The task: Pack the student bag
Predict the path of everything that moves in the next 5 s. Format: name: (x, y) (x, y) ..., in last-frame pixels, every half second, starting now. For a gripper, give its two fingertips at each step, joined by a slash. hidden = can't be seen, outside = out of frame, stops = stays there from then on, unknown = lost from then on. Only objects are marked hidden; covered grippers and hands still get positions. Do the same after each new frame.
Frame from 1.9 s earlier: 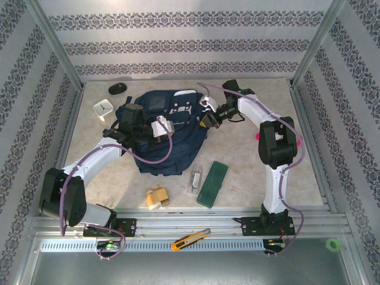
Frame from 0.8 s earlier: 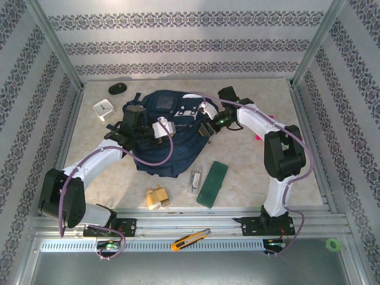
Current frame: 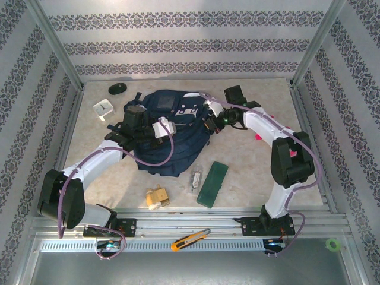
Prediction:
navy blue backpack: (170, 131) (171, 130) (174, 128) (178, 126) (179, 125) (179, 125) (181, 126) (182, 127) (179, 127) stops
robot's left gripper: (172, 131)/(172, 131) (174, 128)/(174, 128) (182, 126)/(182, 127) (192, 122)/(192, 122) (193, 119)/(193, 119) (192, 121)/(192, 122) (191, 125)/(191, 125) (182, 118)/(187, 124) (159, 141)/(171, 144) (165, 147)/(176, 148) (174, 145)/(180, 145)
robot's right gripper: (207, 124)/(207, 124) (199, 133)/(199, 133) (190, 146)/(190, 146) (189, 145)/(189, 145) (191, 139)/(198, 140) (194, 128)/(199, 134) (200, 120)/(204, 127) (196, 122)/(197, 123) (191, 121)/(191, 122) stops

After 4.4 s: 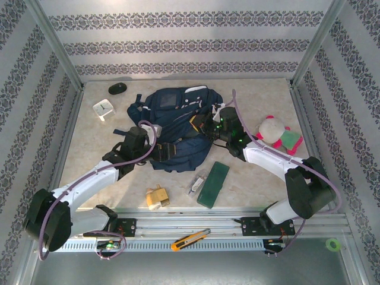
navy blue backpack: (178, 127) (178, 127) (178, 127) (178, 127) (178, 127) (178, 127) (177, 127) (179, 127) (183, 128) (185, 129) (186, 129)
robot's left gripper: (163, 147)/(174, 149) (172, 145)/(181, 145) (176, 143)/(179, 143) (177, 141)/(182, 141) (177, 136)/(182, 137) (177, 146)/(183, 147) (181, 146)/(184, 146) (170, 146)/(170, 146) (162, 149)/(162, 149) (169, 150)/(169, 150) (169, 149)/(170, 149)
robot's right gripper: (191, 120)/(191, 120) (190, 120)/(190, 120) (191, 119)/(191, 119) (191, 118)/(191, 118) (191, 119)/(191, 119) (191, 120)/(191, 120) (191, 120)/(191, 120) (196, 120)/(196, 120) (207, 115)/(210, 121) (197, 129)/(207, 124) (178, 143)/(182, 134)

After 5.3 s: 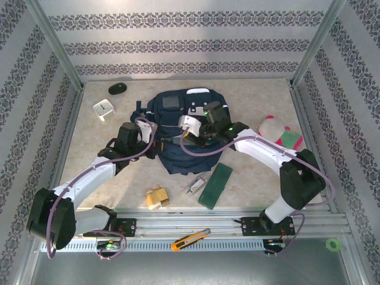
dark green pencil case: (216, 186) (217, 187) (218, 187) (218, 187) (218, 187) (218, 187) (218, 187) (218, 187) (224, 188) (227, 188) (226, 179)
robot's left gripper: (162, 145)/(162, 145) (151, 123)/(151, 123) (138, 111)/(148, 112) (155, 91)/(166, 106) (179, 94)/(182, 103) (176, 99)/(177, 100) (172, 96)/(174, 97) stops
robot's right gripper: (184, 134)/(184, 134) (193, 112)/(193, 112) (189, 99)/(189, 99) (185, 99)/(185, 99) (182, 100)/(182, 100) (207, 117)/(219, 113) (217, 176)/(234, 183) (210, 179)/(228, 188) (218, 180)/(236, 188) (221, 185)/(241, 192) (220, 187)/(236, 194)

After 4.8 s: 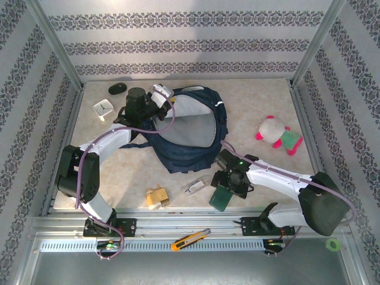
dark green pencil case: (227, 188) (224, 166) (206, 138) (190, 125) (189, 126) (188, 127) (186, 129) (183, 120) (185, 118) (185, 115) (180, 111)
robot's right gripper: (217, 186)/(236, 194) (224, 182)/(237, 186) (205, 152)/(212, 140) (193, 135)/(192, 119) (191, 135)/(200, 115) (181, 141)/(193, 144) (187, 133)/(192, 139) (177, 112)/(180, 116) (187, 127)/(192, 133) (192, 121)/(194, 124) (182, 110)/(184, 113)

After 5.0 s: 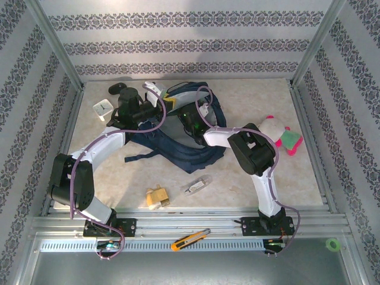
yellow pencil sharpener: (157, 198) (157, 198) (157, 198) (157, 198) (162, 183) (168, 164) (174, 148) (176, 141) (179, 134) hidden hidden
robot's left gripper: (174, 98)/(175, 99) (170, 99)/(172, 100) (168, 104)/(169, 105) (168, 105)/(170, 106) (168, 105)/(170, 106) (168, 105)/(170, 106) (168, 105)/(169, 106) (168, 104)/(169, 105) (168, 104)/(169, 105) (175, 122)/(176, 125) (180, 154)/(180, 162)
robot's right gripper: (182, 110)/(184, 113) (183, 125)/(191, 129) (169, 185)/(173, 171) (163, 206)/(160, 185) (163, 206)/(158, 188) (163, 204)/(159, 192) (182, 146)/(190, 139) (187, 132)/(198, 133) (181, 124)/(198, 128) (205, 120)/(219, 121) (202, 124)/(216, 124)

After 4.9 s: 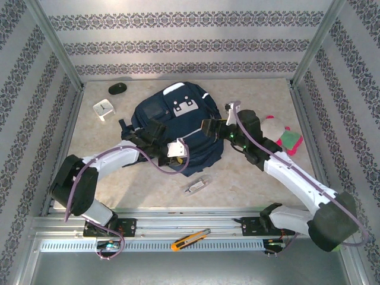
navy blue backpack: (179, 128) (178, 127) (177, 127) (177, 127) (177, 127) (177, 127) (176, 124) (174, 121) (170, 119) (167, 118) (166, 118)
robot's left gripper: (181, 155)/(181, 161) (160, 129)/(167, 143) (138, 126)/(145, 138) (146, 129)/(149, 138) (149, 134)/(149, 135) (150, 137)/(150, 137) (152, 139)/(152, 139) (153, 139)/(153, 139) (153, 144)/(154, 145) (159, 145)/(160, 145) (139, 134)/(146, 133)
robot's right gripper: (204, 122)/(217, 122) (197, 138)/(210, 128) (194, 142)/(205, 130) (191, 151)/(200, 138) (188, 155)/(196, 141) (181, 157)/(185, 143) (181, 149)/(185, 142) (185, 140)/(190, 135) (183, 133)/(187, 129) (180, 132)/(185, 129) (180, 129)/(185, 126)

